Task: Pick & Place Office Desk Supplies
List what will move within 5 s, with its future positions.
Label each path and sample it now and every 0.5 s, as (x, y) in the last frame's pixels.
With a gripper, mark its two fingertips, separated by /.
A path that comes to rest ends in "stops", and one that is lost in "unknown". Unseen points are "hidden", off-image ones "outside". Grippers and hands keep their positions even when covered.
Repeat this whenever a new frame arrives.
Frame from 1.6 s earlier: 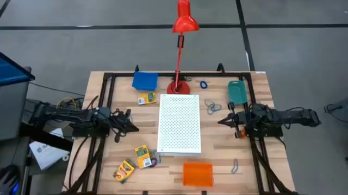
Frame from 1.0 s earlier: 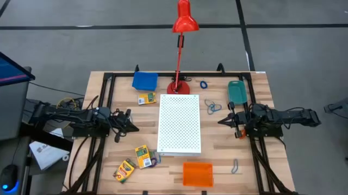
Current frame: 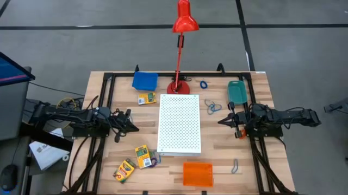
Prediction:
robot's left gripper: (139, 131)/(139, 131) (139, 131)/(139, 131) (139, 131)/(139, 131) (139, 130)/(139, 131) (138, 127)/(138, 127) (138, 128)/(138, 128) (142, 119)/(142, 119) (146, 118)/(147, 123) (140, 105)/(141, 110) (138, 104)/(139, 107) (140, 103)/(141, 107)
robot's right gripper: (217, 123)/(217, 123) (217, 123)/(217, 123) (217, 123)/(217, 123) (217, 120)/(217, 120) (223, 113)/(223, 113) (227, 114)/(227, 114) (233, 108)/(233, 108) (233, 108)/(231, 103) stops

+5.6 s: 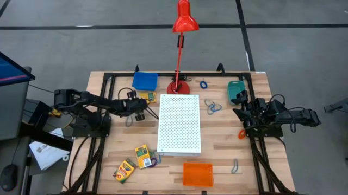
yellow crayon box: (147, 98) (146, 96) (150, 107) (150, 107) (150, 107) (150, 106) (150, 106) (150, 106) (150, 106) (148, 107) (145, 111)
robot's left gripper: (140, 101)/(141, 104) (140, 103)/(140, 103) (143, 108)/(143, 108) (145, 111)/(145, 113) (147, 111)/(147, 115) (148, 113)/(148, 113) (148, 115)/(148, 115) (150, 114)/(150, 114) (150, 107)/(150, 107) (145, 112)/(145, 112) (141, 117)/(141, 117)

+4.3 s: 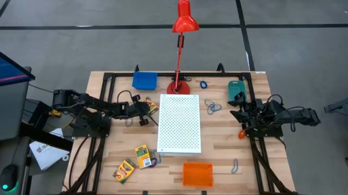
yellow crayon box: (150, 106) (147, 109) (144, 113) (141, 115) (141, 115) (141, 115) (141, 115) (141, 114) (141, 113) (144, 114) (146, 111)
robot's left gripper: (147, 110)/(147, 110) (140, 116)/(140, 116) (143, 121)/(143, 123) (145, 124)/(146, 127) (147, 122)/(147, 125) (145, 120)/(146, 122) (145, 121)/(145, 121) (146, 120)/(146, 120) (146, 117)/(146, 117) (144, 111)/(144, 111) (141, 107)/(141, 107)

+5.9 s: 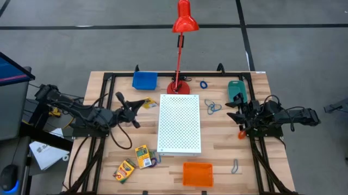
yellow crayon box: (150, 103) (160, 105) (169, 111) (171, 112) (171, 112) (172, 113) (174, 114) (177, 115) (177, 115) (177, 115) (179, 112)
robot's left gripper: (145, 100)/(145, 100) (156, 102)/(156, 102) (166, 108)/(166, 108) (167, 110)/(167, 110) (167, 110)/(167, 110) (169, 112)/(169, 112) (172, 114)/(172, 114) (177, 115)/(177, 115) stops
robot's right gripper: (227, 113)/(225, 105) (223, 115)/(221, 106) (203, 115)/(202, 104) (184, 117)/(183, 105) (181, 114)/(181, 102) (182, 120)/(181, 108) (182, 119)/(182, 107) (179, 118)/(179, 107) (174, 119)/(174, 107) (172, 117)/(173, 111) (173, 115)/(173, 114)

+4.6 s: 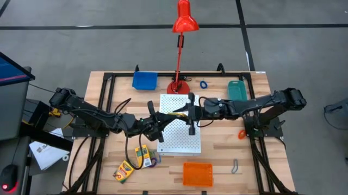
yellow crayon box: (177, 115) (180, 112) (187, 105) (205, 93) hidden hidden hidden (237, 90) (237, 90) (237, 90) hidden
robot's left gripper: (177, 117)/(177, 117) (176, 117)/(176, 117) (163, 114)/(164, 116) (154, 119)/(154, 120) (153, 121)/(153, 122) (152, 124)/(153, 125) (150, 128)/(150, 129) stops
robot's right gripper: (173, 116)/(173, 112) (173, 115)/(173, 113) (182, 105)/(182, 104) (212, 80)/(214, 79) (230, 78)/(231, 77) (236, 84)/(237, 83) (239, 90)/(240, 89) (238, 89)/(240, 88) (237, 88)/(239, 87) (237, 86)/(240, 85) (233, 87)/(239, 84)

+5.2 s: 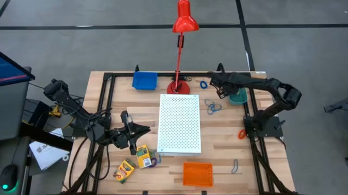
robot's left gripper: (150, 128)/(151, 129) (150, 128)/(151, 130) (150, 127)/(151, 129) (150, 127)/(151, 129) (147, 117)/(147, 119) (134, 121)/(134, 122) (146, 141)/(146, 143) (142, 126)/(142, 127) (124, 147)/(124, 148) (120, 164)/(120, 165) (121, 164)/(124, 169)
robot's right gripper: (230, 89)/(237, 85) (234, 90)/(241, 86) (242, 97)/(248, 93) (238, 95)/(246, 91) (221, 104)/(227, 100) (216, 115)/(220, 108) (214, 114)/(218, 107) (213, 118)/(217, 110) (209, 126)/(213, 119) (207, 132)/(211, 124) (207, 132)/(210, 124)

